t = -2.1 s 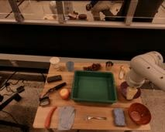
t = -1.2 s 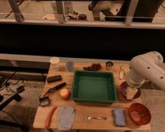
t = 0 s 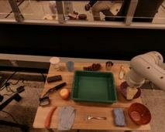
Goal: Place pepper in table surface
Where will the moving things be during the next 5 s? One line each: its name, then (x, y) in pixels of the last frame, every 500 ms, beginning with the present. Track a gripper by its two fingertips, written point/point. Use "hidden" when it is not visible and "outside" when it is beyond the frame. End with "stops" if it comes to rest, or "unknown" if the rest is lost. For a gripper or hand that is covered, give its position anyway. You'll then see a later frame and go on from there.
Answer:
robot's right gripper: (129, 96)/(124, 78) (129, 96)/(124, 78) (130, 97)/(124, 78) (129, 97)/(121, 78) (127, 98)/(116, 79) (124, 98)/(111, 81) (121, 100)/(105, 86) (117, 104)/(100, 91) (117, 104)/(100, 91) (109, 103)/(91, 92) (92, 103)/(74, 95)

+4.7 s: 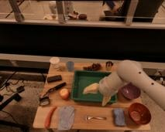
robot's right gripper: (102, 103)/(83, 93) (85, 105)/(66, 97) (82, 106)/(62, 99) (82, 106)/(63, 100) (71, 109)/(50, 105) (61, 112)/(39, 110) (55, 115)/(33, 113) (56, 115)/(34, 113) (51, 115)/(29, 114) (49, 116)/(28, 116) (48, 118)/(27, 119)

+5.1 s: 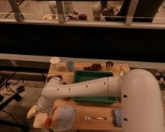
red chili pepper: (49, 117) (49, 117) (49, 117) (49, 117) (49, 117) (49, 117) (48, 117) (49, 117) (49, 116) (49, 114) (47, 112)
robot's right gripper: (49, 117)/(27, 119) (52, 118)/(31, 119) (53, 117)/(33, 118) (53, 117)/(33, 118) (53, 116)/(33, 120) (53, 116)/(38, 119) (52, 116)/(40, 118) (50, 116)/(42, 118) (48, 115)/(46, 116) (49, 112)/(46, 112) (46, 108)/(43, 108)

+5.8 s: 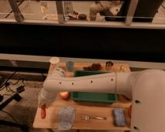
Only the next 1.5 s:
red chili pepper: (44, 108) (45, 111) (47, 113) (47, 114)
robot's right gripper: (43, 107)/(40, 107) (44, 111)/(41, 110) (46, 113)/(43, 113) (47, 114)/(44, 114)

